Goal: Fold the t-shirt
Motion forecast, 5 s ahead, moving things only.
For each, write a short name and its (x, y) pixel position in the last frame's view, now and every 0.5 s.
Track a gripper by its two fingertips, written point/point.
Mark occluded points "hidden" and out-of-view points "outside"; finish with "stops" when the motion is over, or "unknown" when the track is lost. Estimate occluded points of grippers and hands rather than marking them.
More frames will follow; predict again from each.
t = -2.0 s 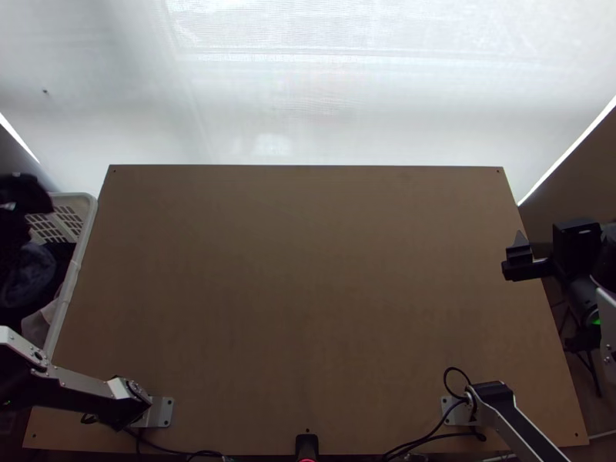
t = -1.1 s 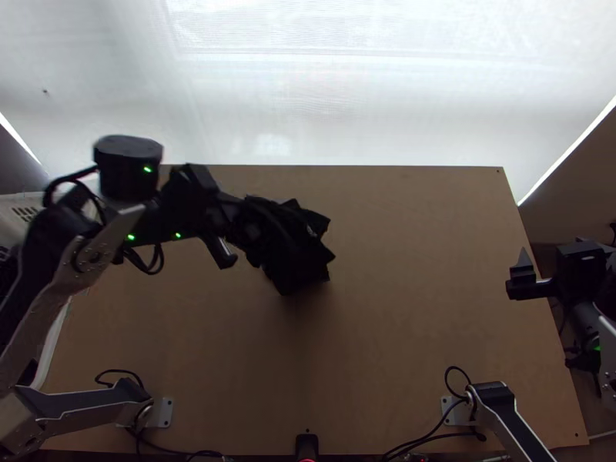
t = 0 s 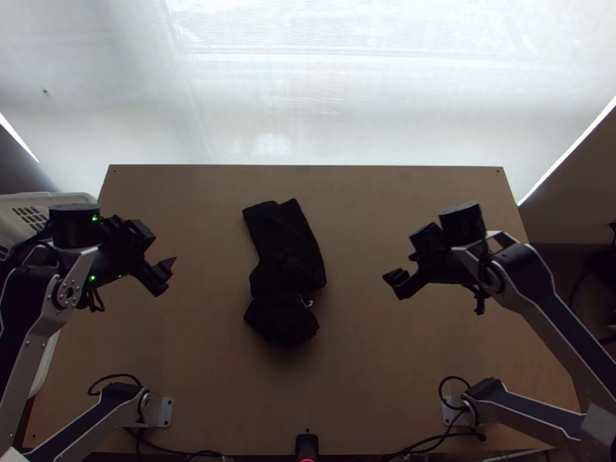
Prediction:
black t-shirt: (284, 270) (284, 270) (284, 270) (308, 238) (332, 206) (335, 193) (336, 221) (353, 229) (350, 225) (347, 220) (322, 192)
robot's left gripper: (150, 232)/(177, 261) (135, 249)/(164, 276) (130, 246)/(160, 272) (128, 240)/(159, 266) (143, 227)/(175, 254) (202, 238)/(225, 271) (232, 223)/(253, 253) (251, 218)/(268, 239) (259, 216)/(270, 240) (261, 220)/(261, 220) (156, 114)/(156, 114)
robot's right gripper: (380, 279)/(408, 258) (314, 331)/(323, 293) (294, 333)/(298, 297) (296, 265)/(296, 265) (350, 87)/(351, 86) (355, 63)/(355, 63) (388, 117)/(388, 117) (456, 161)/(456, 160) (462, 169)/(462, 169) (463, 166)/(463, 166) (495, 141)/(495, 141)

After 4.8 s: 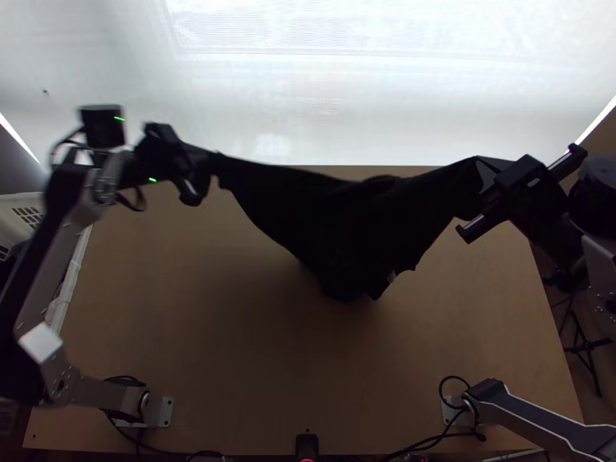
black t-shirt: (345, 218) (289, 154) (307, 197) (317, 266) (323, 316) (324, 309) (323, 282) (321, 266) stops
robot's left gripper: (214, 154)/(214, 154) (76, 94)/(76, 94) (35, 121)/(35, 121) (58, 212)/(58, 212) (158, 303)/(158, 303) (204, 257)/(204, 257) (211, 205)/(213, 206) (181, 200)/(202, 218) (180, 218)/(195, 241) (188, 212)/(202, 235) (187, 204)/(201, 225)
robot's right gripper: (473, 156)/(473, 156) (555, 106)/(555, 106) outside outside (515, 259)/(515, 259) (437, 235)/(437, 235) (440, 214)/(440, 214) (441, 209)/(441, 209) (442, 211)/(442, 211) (444, 215)/(444, 215) (444, 219)/(444, 218)

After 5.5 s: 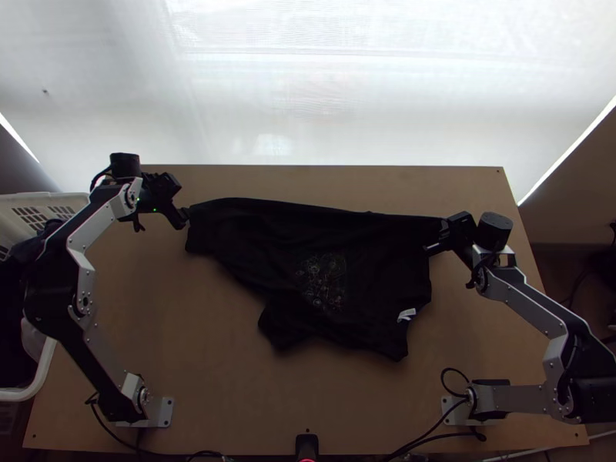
black t-shirt: (321, 267) (321, 267) (321, 267) (321, 267) (321, 267) (321, 267) (321, 267) (317, 261) (320, 223) (310, 160) (296, 270)
robot's left gripper: (178, 191)/(194, 214) (190, 209)/(204, 224) (183, 206)/(195, 204) (182, 214)/(193, 209) (194, 218)/(204, 214) (183, 217)/(196, 214) (193, 216)/(206, 215) (191, 172)/(191, 172) (146, 120)/(146, 120) (19, 95)/(19, 95) outside
robot's right gripper: (441, 219)/(441, 219) (441, 221)/(441, 221) (440, 222)/(440, 222) (442, 223)/(442, 223) (445, 222)/(445, 222) (447, 222)/(447, 222) (447, 224)/(447, 224) (451, 219)/(451, 219) (495, 162)/(495, 162) outside outside

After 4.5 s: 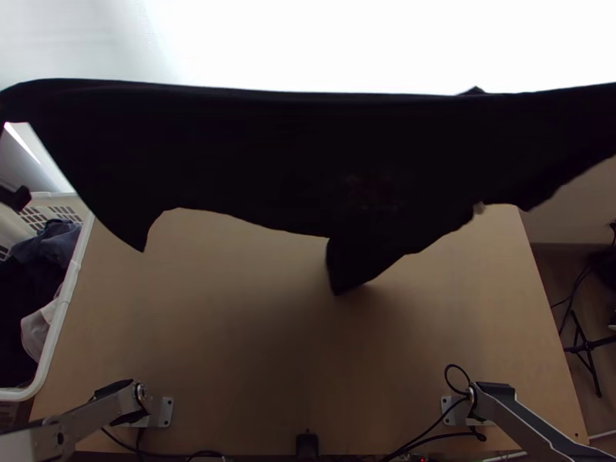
black t-shirt: (310, 160) (296, 270) (300, 337) (318, 312) (316, 297) (308, 290) (301, 282) (302, 282) (299, 287) stops
robot's left gripper: (19, 95)/(19, 95) outside outside (110, 220)/(110, 220) (158, 218)/(158, 218) (180, 202)/(180, 202) (177, 186)/(195, 195) (153, 176)/(178, 194) (139, 202)/(165, 223) (142, 238)/(165, 263) (142, 277)/(154, 310)
robot's right gripper: outside outside outside (561, 178)/(561, 178) (462, 197)/(463, 197) (442, 184)/(442, 184) (436, 176)/(460, 174) (441, 176)/(478, 163) (448, 189)/(484, 179) (424, 218)/(454, 208) (392, 318)/(413, 289)

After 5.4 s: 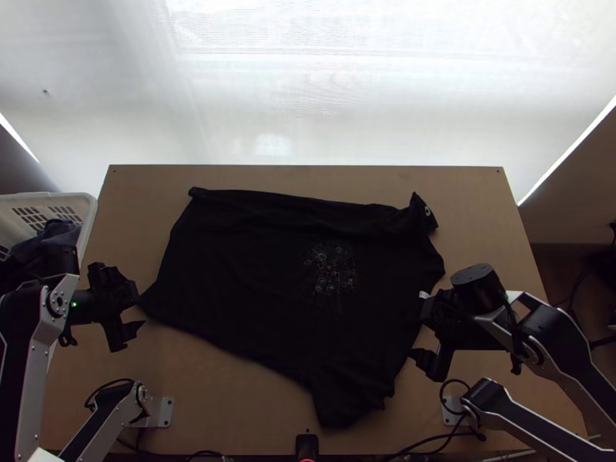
robot's left gripper: (135, 289)/(145, 325) (144, 301)/(154, 334) (139, 300)/(148, 331) (140, 297)/(153, 322) (136, 293)/(151, 311) (152, 307)/(156, 312) (145, 315)/(145, 315) (137, 312)/(137, 312) (131, 306)/(131, 306) stops
robot's right gripper: (401, 355)/(414, 315) (400, 377)/(407, 334) (408, 413)/(399, 367) (407, 434)/(393, 389) (404, 436)/(390, 390) (402, 434)/(388, 389) (394, 440)/(376, 394) (383, 426)/(367, 385) (378, 397)/(371, 370) (378, 387)/(374, 371) (379, 388)/(377, 382)

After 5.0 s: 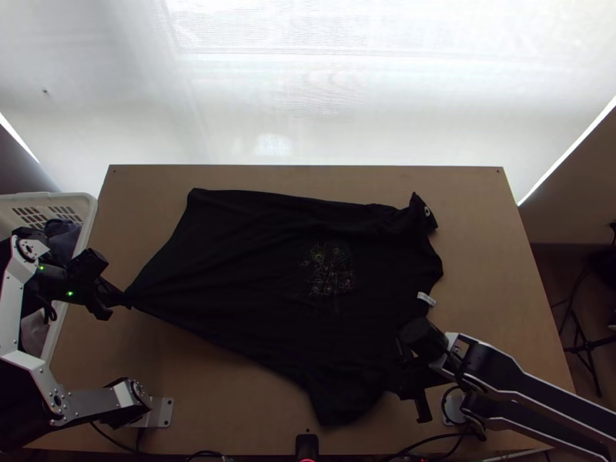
black t-shirt: (297, 287) (299, 269) (279, 198) (298, 239) (294, 336) (297, 374) (304, 337) (302, 328) (298, 312) (294, 295) (292, 284)
robot's left gripper: (130, 302)/(130, 302) (132, 258)/(132, 258) (27, 133)/(27, 133) outside outside outside (99, 209)/(99, 209) (161, 216)/(161, 216) (173, 189)/(173, 189) (180, 185)/(180, 185) (180, 188)/(180, 188)
robot's right gripper: (379, 388)/(377, 382) (382, 327)/(382, 327) (533, 169)/(533, 169) outside outside outside (531, 207)/(531, 207) (459, 213)/(459, 213) (454, 182)/(454, 182) (444, 176)/(444, 176) (434, 172)/(434, 172)

